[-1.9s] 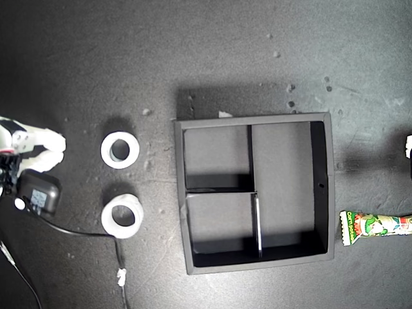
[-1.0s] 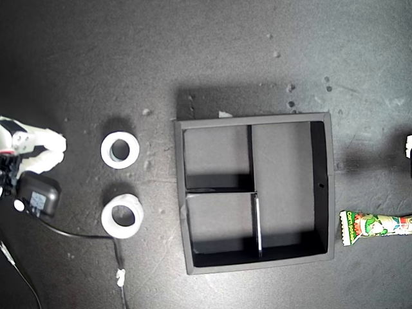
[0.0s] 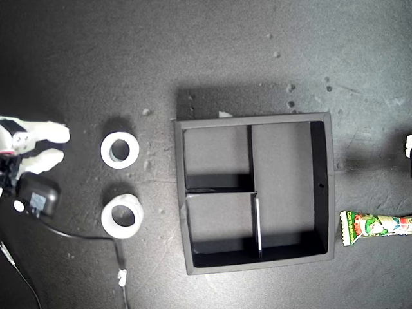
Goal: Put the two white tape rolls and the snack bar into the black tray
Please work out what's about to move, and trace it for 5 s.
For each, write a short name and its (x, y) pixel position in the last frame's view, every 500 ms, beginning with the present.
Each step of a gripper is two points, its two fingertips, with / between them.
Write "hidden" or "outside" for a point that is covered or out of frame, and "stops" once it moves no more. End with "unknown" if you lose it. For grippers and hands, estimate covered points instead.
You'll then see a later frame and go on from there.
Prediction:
white tape roll: (120, 150) (120, 150) (120, 150) (120, 150) (120, 150) (121, 149) (122, 147) (115, 145) (130, 149) (163, 182) (196, 215)
green and yellow snack bar: (385, 227) (385, 227) (385, 227) (385, 227) (385, 227) (385, 227) (385, 227) (385, 227) (386, 220) (386, 216) (386, 212)
left gripper: (69, 135)/(63, 155) (88, 140)/(81, 162) (108, 145)/(98, 169) (116, 151)/(106, 173) (118, 158)/(107, 174) (122, 157)/(109, 171) (127, 153)/(113, 167) (119, 149)/(109, 160) (135, 149)/(125, 162) (167, 181)/(159, 194) (200, 214)/(192, 225)
right gripper: (407, 141)/(406, 152) (404, 147)/(404, 163) (402, 153)/(401, 175) (394, 174)/(397, 201) (381, 205)/(392, 236) (379, 215)/(392, 245) (380, 220)/(393, 248) (381, 220)/(393, 248) (396, 225)/(404, 256) (388, 213)/(398, 239) (380, 201)/(391, 222)

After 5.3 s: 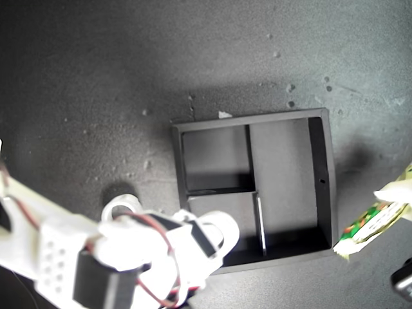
white tape roll: (122, 216) (122, 216) (122, 216) (122, 216) (122, 216) (122, 216) (122, 216) (122, 216) (113, 214) (109, 227) (106, 214)
green and yellow snack bar: (386, 209) (355, 187) (317, 180) (308, 180) (299, 180) (289, 178) stops
left gripper: (220, 233)/(212, 245) (225, 236)/(217, 248) (222, 240)/(213, 250) (230, 239)/(210, 252) (184, 205)/(170, 221) (135, 215)/(124, 229) (122, 223)/(117, 239) (125, 214)/(119, 236) (114, 212)/(110, 230) (109, 228)/(103, 243) (107, 218)/(102, 235)
right gripper: (375, 194)/(388, 212) (333, 189)/(350, 206) (293, 186)/(311, 201) (284, 187)/(303, 201) (271, 191)/(295, 205) (260, 201)/(290, 214) (278, 217)/(296, 225) (301, 221)/(310, 228) (312, 229)/(318, 235) (335, 216)/(338, 227) outside

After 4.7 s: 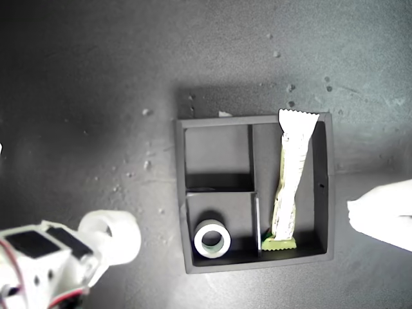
white tape roll: (212, 239) (212, 239) (212, 239) (212, 239) (210, 239) (206, 239) stops
white tape roll: (110, 237) (103, 199) (164, 167) (199, 162) (218, 153) (214, 146) (210, 144) stops
green and yellow snack bar: (290, 180) (290, 180) (290, 180) (290, 180) (288, 179) (284, 177) (281, 177) stops
black divided tray: (256, 191) (256, 191) (256, 191) (256, 191) (254, 191) (250, 190) (246, 189) stops
left gripper: (110, 238)/(103, 253) (106, 205)/(102, 223) (165, 172)/(160, 186) (198, 165)/(192, 179) (221, 157)/(211, 169) (220, 140)/(208, 162) (204, 144)/(186, 165) (147, 147)/(134, 163) (79, 149)/(74, 161) (63, 158)/(61, 169) (63, 161)/(60, 172)
right gripper: (348, 205)/(350, 219) outside outside (396, 149)/(396, 160) (395, 154)/(395, 165) (395, 155)/(395, 166) (396, 152)/(396, 163) (401, 143)/(401, 154) (408, 133)/(407, 144) stops

